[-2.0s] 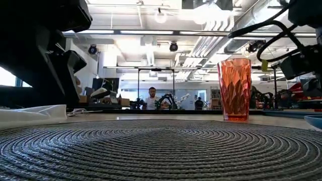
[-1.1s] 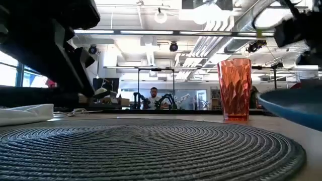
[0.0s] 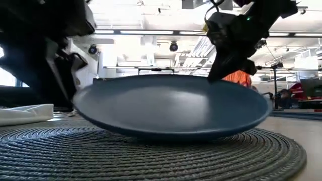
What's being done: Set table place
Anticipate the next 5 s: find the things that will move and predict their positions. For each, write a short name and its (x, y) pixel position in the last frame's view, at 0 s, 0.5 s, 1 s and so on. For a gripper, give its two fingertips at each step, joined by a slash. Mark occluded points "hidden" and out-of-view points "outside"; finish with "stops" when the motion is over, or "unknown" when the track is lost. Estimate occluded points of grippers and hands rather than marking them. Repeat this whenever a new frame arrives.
blue plate: (173, 108) (142, 107) (132, 114) (126, 121) (124, 124) (149, 124) (181, 123) (169, 122) (165, 122) (161, 122) (156, 123)
round gray woven placemat: (147, 151) (147, 151) (147, 151) (147, 151) (146, 151) (154, 150) (167, 147) (170, 146) (170, 146) (168, 147) (165, 147)
left gripper: (68, 111)/(80, 110) (43, 105)/(57, 102) (30, 107)/(44, 105) (28, 106)/(43, 104) (28, 106)/(42, 104) (28, 106)/(42, 104) (30, 107)/(44, 105) (30, 107)/(44, 105) (55, 75)/(63, 73) (65, 79)/(71, 78) (69, 94)/(75, 93)
right gripper: (209, 82)/(213, 80) (199, 94)/(203, 93) (191, 89)/(198, 94) (217, 89)/(222, 88) (235, 112)/(243, 113) (253, 128)/(263, 131) (267, 116)/(276, 118) (256, 114)/(265, 116) (258, 104)/(264, 105) (255, 107)/(260, 108) (249, 114)/(253, 115)

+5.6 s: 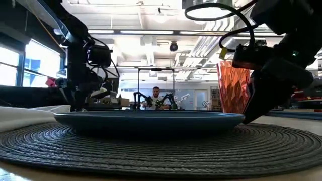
metal fork: hidden hidden hidden (82, 108) (73, 98) (71, 81) (73, 60) (57, 65) (28, 89) (14, 104) (21, 107)
left gripper: (73, 112)/(80, 112) (75, 113)/(81, 112) (76, 112)/(82, 111) (78, 108)/(83, 107) (90, 92)/(94, 91) (91, 76)/(95, 75) (86, 61)/(89, 59) (61, 68)/(64, 67) (23, 91)/(26, 89) (0, 104)/(2, 102) (0, 104)/(1, 99)
right gripper: (242, 122)/(246, 124) (242, 122)/(246, 125) (242, 123)/(246, 125) (243, 123)/(247, 125) (243, 123)/(247, 125) (243, 123)/(247, 125) (243, 123)/(247, 125) (244, 123)/(248, 125) (245, 123)/(250, 125) stops

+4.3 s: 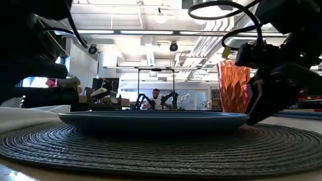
metal fork: (11, 103) (18, 106) (25, 108) (31, 110) (29, 110) stops
left gripper: (0, 105)/(3, 103) (0, 104)/(2, 100) (0, 103)/(1, 98) (2, 100)/(3, 93) (11, 83)/(16, 80) (20, 66)/(29, 67) (58, 78)/(66, 78) (68, 108)/(77, 107) (75, 107)/(81, 107) (100, 80)/(105, 79) (126, 53)/(129, 51)
right gripper: (246, 123)/(251, 126) (246, 123)/(251, 126) (247, 123)/(252, 126) (247, 123)/(253, 126) (246, 123)/(253, 126) (246, 123)/(252, 126) (248, 117)/(254, 119) (257, 112)/(263, 114) (258, 103)/(262, 105) (246, 69)/(248, 77) (233, 36)/(234, 48)

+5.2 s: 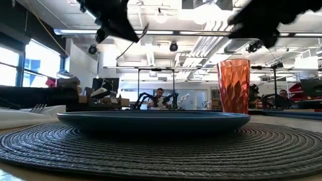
metal spoon: (135, 40) (158, 41) (177, 45) (183, 47) (190, 44) (250, 61) (309, 103) (305, 112) (304, 115) (305, 115) (304, 118)
left gripper: (136, 42)/(139, 40) (159, 43)/(162, 40) (178, 48)/(181, 44) (185, 45)/(188, 41) (182, 46)/(186, 40) (166, 49)/(171, 43) (153, 60)/(159, 54) stops
right gripper: (228, 23)/(228, 37) (199, 20)/(203, 35) (181, 22)/(188, 35) (182, 28)/(188, 37) (188, 27)/(192, 32) (234, 48)/(235, 53) (289, 106)/(294, 107) (297, 118)/(302, 120) (297, 122)/(304, 125) (293, 119)/(302, 125) (293, 120)/(303, 124)

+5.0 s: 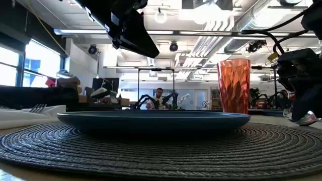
left gripper: (153, 58)/(159, 52) (152, 57)/(158, 51) (152, 56)/(158, 50) (145, 59)/(151, 54) (108, 76)/(114, 75) (79, 93)/(88, 95) (71, 108)/(78, 108) (69, 112)/(76, 112) (70, 110)/(76, 109) (71, 109)/(76, 107) (70, 111)/(76, 110)
right gripper: (293, 120)/(303, 124) (296, 120)/(307, 123) (305, 115)/(315, 116) (308, 109)/(317, 108) (291, 97)/(298, 98) (276, 92)/(282, 96) (269, 93)/(274, 98) (268, 93)/(273, 98) stops

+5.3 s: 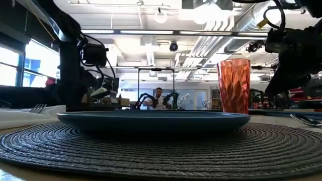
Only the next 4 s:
left gripper: (69, 112)/(76, 112) (69, 113)/(76, 112) (69, 113)/(76, 112) (71, 113)/(78, 112) (76, 112)/(86, 111) (73, 112)/(82, 112) (70, 113)/(78, 112) (69, 113)/(77, 112) (74, 111)/(80, 111)

